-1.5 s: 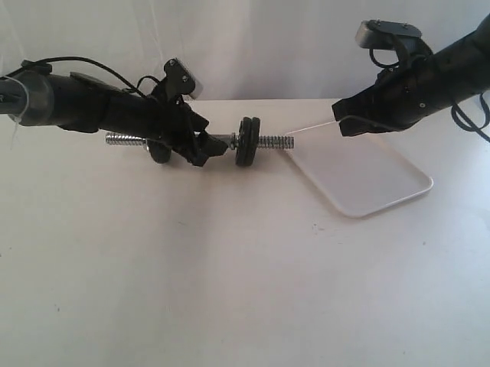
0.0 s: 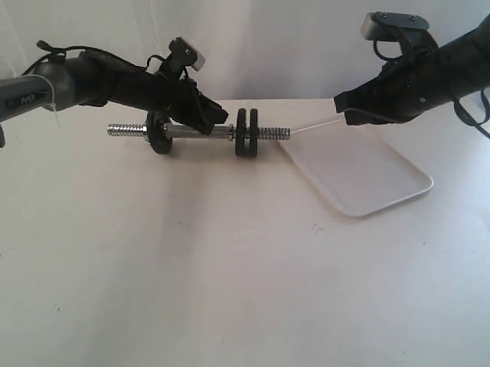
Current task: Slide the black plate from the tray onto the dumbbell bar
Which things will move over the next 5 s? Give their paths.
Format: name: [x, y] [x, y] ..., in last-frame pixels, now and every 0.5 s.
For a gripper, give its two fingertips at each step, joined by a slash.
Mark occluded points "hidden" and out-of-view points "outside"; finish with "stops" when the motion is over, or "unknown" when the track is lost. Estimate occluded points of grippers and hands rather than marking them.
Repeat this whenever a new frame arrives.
black weight plate: [253, 133] [255, 131] [258, 126] stops
robot's left gripper: [221, 112]/[231, 119] [177, 120]/[179, 121] [121, 124]/[123, 125] [53, 154]/[56, 155] outside outside outside outside outside outside outside
robot's right gripper: [348, 121]/[348, 121] [359, 120]/[359, 120] [396, 125]/[396, 125] [417, 150]/[417, 150] [455, 172]/[455, 172] outside outside stops

